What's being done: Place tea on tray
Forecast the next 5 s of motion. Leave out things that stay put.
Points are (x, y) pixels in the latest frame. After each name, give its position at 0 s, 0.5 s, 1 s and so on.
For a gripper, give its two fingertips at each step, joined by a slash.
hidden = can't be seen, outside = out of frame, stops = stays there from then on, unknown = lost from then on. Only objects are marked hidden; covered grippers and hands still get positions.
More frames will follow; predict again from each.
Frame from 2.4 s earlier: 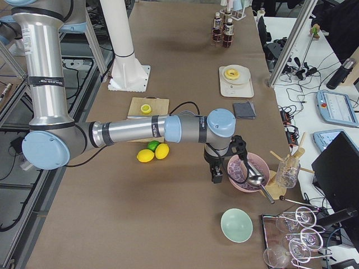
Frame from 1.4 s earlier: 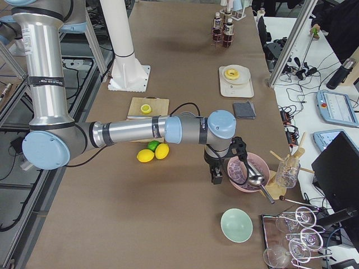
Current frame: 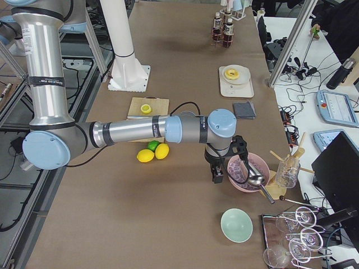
robot's left gripper: outside outside outside outside outside outside outside/(210, 2) (214, 7)/(211, 9) (215, 7)/(211, 11) (212, 8)/(209, 13) (211, 10)/(210, 16)
robot's right gripper: (210, 160)/(215, 180) (209, 161)/(214, 180) (209, 161)/(214, 180) (209, 161)/(214, 181) (209, 161)/(213, 181) (209, 162)/(214, 182) (210, 163)/(215, 184) (210, 167)/(214, 188) (208, 172)/(211, 193) stops

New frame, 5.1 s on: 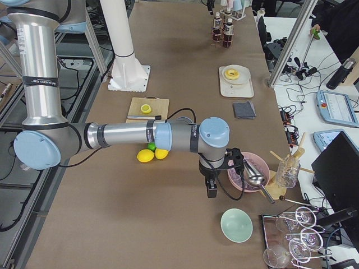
dark tea bottle with white cap: (217, 27) (217, 27) (217, 27) (217, 27) (218, 24) (218, 21) (220, 16) (220, 11) (212, 17) (204, 23) (199, 31)
robot's left gripper: (212, 10)/(211, 16) (216, 11)/(214, 18) (218, 13)/(216, 19) (218, 14)/(216, 20) (218, 15)/(217, 19) (218, 14)/(218, 16) (221, 6)/(221, 8) outside outside (206, 1)/(205, 2) (202, 13)/(202, 16)

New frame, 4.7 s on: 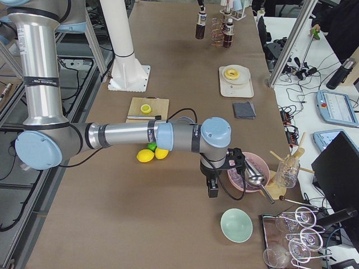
dark tea bottle with white cap: (201, 25) (197, 37) (194, 48) (192, 58) (190, 65) (189, 67) stops
robot's left gripper: (203, 8)/(203, 10) (199, 18)/(199, 21) (196, 34)/(196, 37) (194, 46)/(194, 49) (190, 52)/(190, 55) (190, 55)/(190, 58) (190, 52)/(190, 58) (192, 43)/(190, 51) (200, 36)/(197, 43) (208, 29)/(205, 36) (210, 22)/(208, 30)
robot's right gripper: (208, 173)/(211, 194) (208, 173)/(211, 194) (207, 174)/(211, 195) (207, 176)/(211, 197) (207, 176)/(210, 197) (207, 176)/(210, 198) (207, 176)/(210, 198) (210, 170)/(214, 191) (216, 142)/(219, 161) (219, 113)/(221, 130) (217, 92)/(219, 106)

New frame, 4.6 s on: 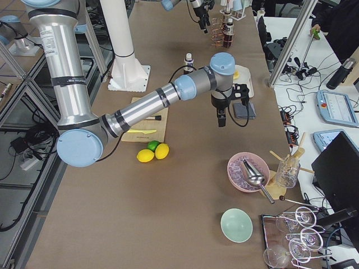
dark tea bottle with white cap: (188, 68) (188, 68) (188, 68) (188, 68) (188, 68) (188, 68) (188, 68) (188, 68) (188, 68) (197, 68) (207, 67)
robot's left gripper: (209, 27)/(206, 34) (210, 20)/(207, 27) (207, 6)/(203, 12) outside/(203, 2) stops
robot's right gripper: (219, 109)/(221, 125) (217, 88)/(218, 101) (207, 66)/(208, 78) (196, 51)/(196, 61) (190, 48)/(190, 57) (188, 47)/(188, 55) (190, 48)/(190, 56) (190, 52)/(190, 60) (188, 55)/(188, 61) (189, 56)/(189, 59) (200, 51)/(200, 54)

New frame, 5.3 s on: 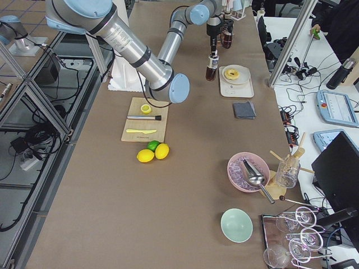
dark tea bottle with white cap: (212, 67) (232, 74) (236, 77) (239, 80) stops
robot's right gripper: (211, 52)/(211, 56) (234, 59)/(234, 63) (242, 66)/(242, 69) (242, 65)/(242, 68) (240, 68)/(241, 71) (239, 66)/(241, 72) (234, 57)/(236, 66) (221, 69)/(222, 78) (223, 110)/(228, 122) (218, 140)/(224, 157) (203, 164)/(207, 184)

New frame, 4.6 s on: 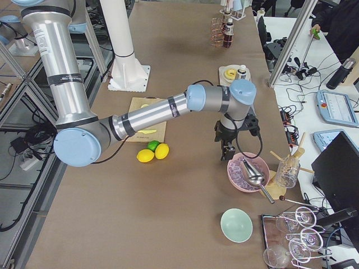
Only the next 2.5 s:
robot's right gripper: (215, 146)/(220, 164) (202, 167)/(206, 187) (200, 173)/(203, 194) (201, 173)/(204, 193) stops

